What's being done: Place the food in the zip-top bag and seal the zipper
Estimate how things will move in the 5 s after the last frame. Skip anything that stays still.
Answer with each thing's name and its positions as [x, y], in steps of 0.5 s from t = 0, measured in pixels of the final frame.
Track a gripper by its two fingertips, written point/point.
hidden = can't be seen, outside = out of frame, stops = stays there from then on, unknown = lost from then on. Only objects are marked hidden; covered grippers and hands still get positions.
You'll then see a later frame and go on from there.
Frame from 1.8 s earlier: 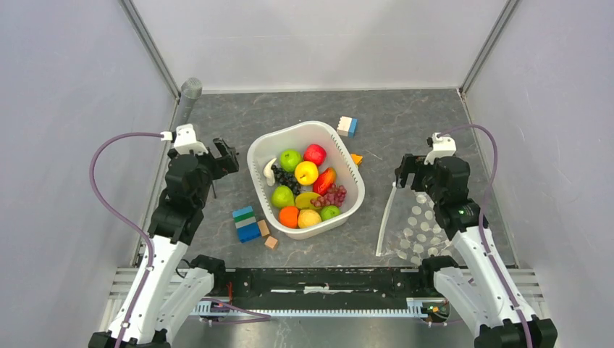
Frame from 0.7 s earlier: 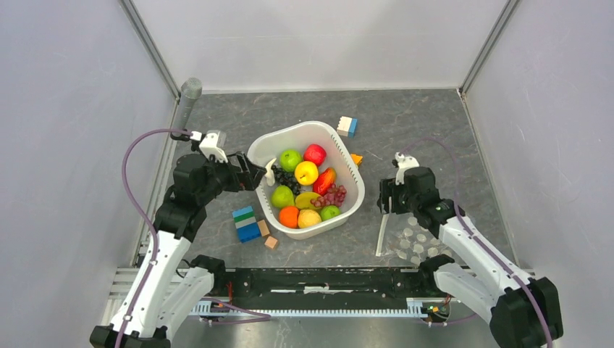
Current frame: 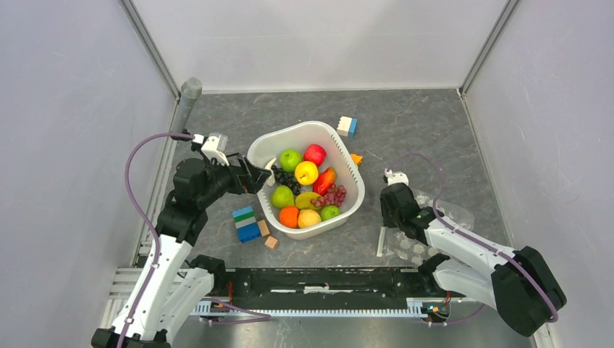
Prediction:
clear dotted zip-top bag: [423, 227] [416, 214] [413, 196] [408, 186] [403, 183] [400, 184] [392, 179] [383, 172] [384, 174] [388, 175] [392, 176]
robot's left gripper: [248, 169]/[269, 171] [253, 169]/[273, 173] [305, 186]/[323, 202] [358, 186]/[373, 202] [378, 186]/[390, 197] [384, 190]/[385, 192] [381, 184]/[381, 184] stops
robot's right gripper: [385, 216]/[392, 215] [384, 204]/[384, 204] [392, 187]/[392, 187] [401, 174]/[401, 174] [395, 177]/[395, 177] [396, 179]/[396, 179] [393, 181]/[400, 180] [393, 173]/[406, 173] [389, 174]/[400, 174] [394, 175]/[402, 175] [403, 177]/[403, 177]

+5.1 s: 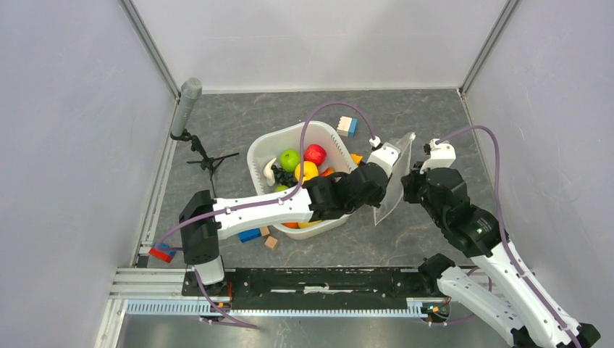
yellow apple: [306, 173] hidden [306, 173] [306, 173] [306, 173] [306, 173] [306, 173] [309, 168] [340, 182] [372, 199] [383, 202]
robot's left gripper: [382, 185]/[382, 185] [357, 169]/[357, 169] [371, 179]/[382, 185] [354, 178]/[378, 192] [302, 168]/[328, 175] [294, 171]/[319, 177] [296, 169]/[318, 174] [297, 166]/[317, 171] [324, 170]/[341, 181] [364, 195]/[377, 211] [367, 184]/[383, 199]
robot's right gripper: [405, 177]/[405, 177] [421, 179]/[421, 179] [419, 177]/[419, 177] [399, 181]/[399, 181] [390, 181]/[390, 181] [390, 184]/[390, 184] [389, 186]/[389, 186] [389, 186]/[389, 186] [389, 185]/[389, 185] [390, 177]/[390, 177] [393, 178]/[393, 178]

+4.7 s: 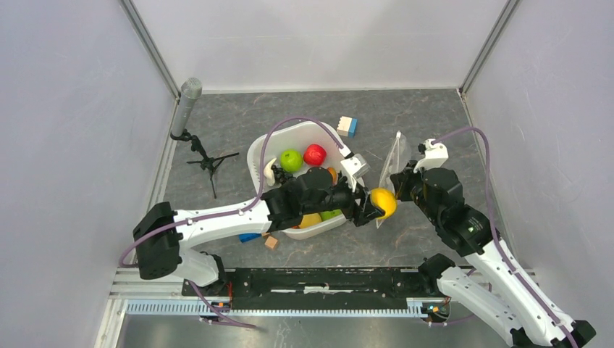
clear dotted zip-top bag: [397, 176] [399, 173] [401, 171] [400, 172] [394, 181] [390, 186] [390, 187] [395, 177] [392, 170] [391, 164] [395, 163]
yellow apple: [382, 203] [384, 202] [386, 201] [387, 202] [385, 204] [387, 199] [390, 193] [390, 188] [384, 184] [392, 184] [404, 189]
robot's left gripper: [371, 194]/[384, 211] [364, 177]/[382, 190] [373, 180]/[390, 194] [379, 186]/[396, 205] [371, 180]/[389, 201] [353, 205]/[368, 224] [366, 204]/[382, 217] [383, 189]/[383, 189] [373, 176]/[373, 176] [370, 174]/[370, 174] [376, 176]/[376, 176]
robot's right gripper: [393, 175]/[393, 175] [392, 180]/[392, 180] [394, 181]/[394, 181] [396, 181]/[396, 181] [397, 185]/[397, 185] [394, 184]/[394, 184] [397, 184]/[397, 184] [407, 176]/[407, 176] [396, 174]/[406, 174] [387, 178]/[387, 178] [412, 159]/[412, 159]

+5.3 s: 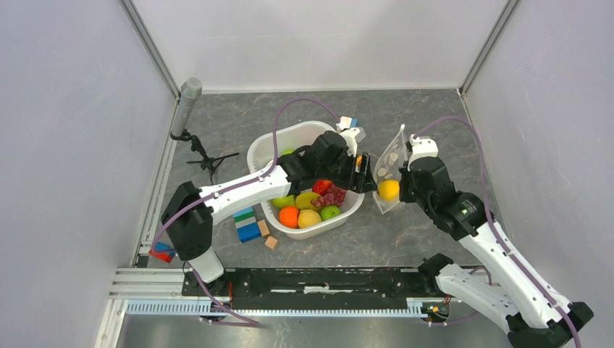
clear dotted zip-top bag: [390, 172] [383, 166] [384, 169] [384, 172] [384, 173] [384, 173] [384, 172] [384, 170] [384, 170] [383, 170] [378, 168]
black grape bunch: hidden [287, 179] [287, 179] [287, 179] [287, 178] [289, 176] [303, 174] [320, 175] [348, 171] [370, 173] [372, 172]
robot's left gripper: [359, 182]/[376, 188] [325, 161]/[350, 170] [288, 170]/[314, 176] [276, 183]/[300, 186] [286, 181]/[294, 182] [291, 169]/[293, 170] [299, 165]/[301, 166] [322, 170]/[324, 171] [348, 165]/[348, 166] [373, 169]/[374, 171] [375, 168]/[376, 169]
robot's right gripper: [403, 182]/[403, 182] [385, 172]/[385, 172] [384, 177]/[384, 177] [382, 180]/[382, 180] [381, 180]/[381, 180] [382, 181]/[382, 181] [383, 180]/[383, 180] stops

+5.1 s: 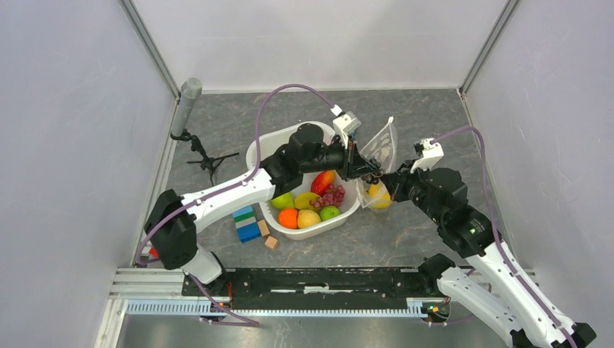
yellow apple: [380, 196] [391, 208] [396, 204] [399, 201] [400, 200] [400, 200] [400, 200] [400, 200] [400, 200] [399, 202] [397, 207]
black grape bunch: [372, 172] [374, 183] [376, 186] [377, 188] [377, 189] stops
green apple: hidden hidden hidden [293, 161] [293, 161] [292, 163] [292, 162] [295, 160] [310, 149] [352, 177] [369, 175]
robot's left gripper: [375, 167]/[376, 168] [375, 155]/[389, 168] [353, 153]/[371, 171] [294, 167]/[319, 176] [275, 160]/[301, 164] [278, 157]/[301, 158] [282, 159]/[301, 160] [282, 158]/[301, 159] [297, 147]/[313, 152] [349, 174]/[359, 188] [358, 168]/[372, 180]
robot's right gripper: [382, 175]/[382, 175] [391, 175]/[391, 175] [401, 172]/[401, 172] [394, 182]/[394, 182] [389, 179]/[389, 179] stops

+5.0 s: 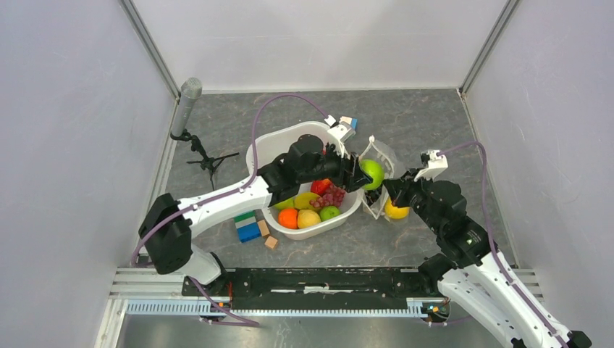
green apple: [369, 175] [375, 169] [383, 173] [389, 180] stops
red apple: hidden hidden [315, 158] hidden [315, 158] [315, 158] [313, 158] [308, 162] [315, 166] [332, 169] [350, 172]
robot's left gripper: [358, 168]/[372, 179] [361, 162]/[377, 172] [367, 162]/[388, 176] [342, 159]/[364, 176] [290, 154]/[316, 159] [299, 158]/[323, 162] [304, 153]/[325, 155] [303, 156]/[319, 157] [299, 160]/[315, 163] [314, 155]/[328, 160] [339, 163]/[351, 172]
robot's right gripper: [385, 180]/[385, 180] [384, 180]/[384, 180] [390, 177]/[390, 177] [400, 174]/[400, 174] [395, 178]/[395, 178] [393, 179]/[393, 179] stops

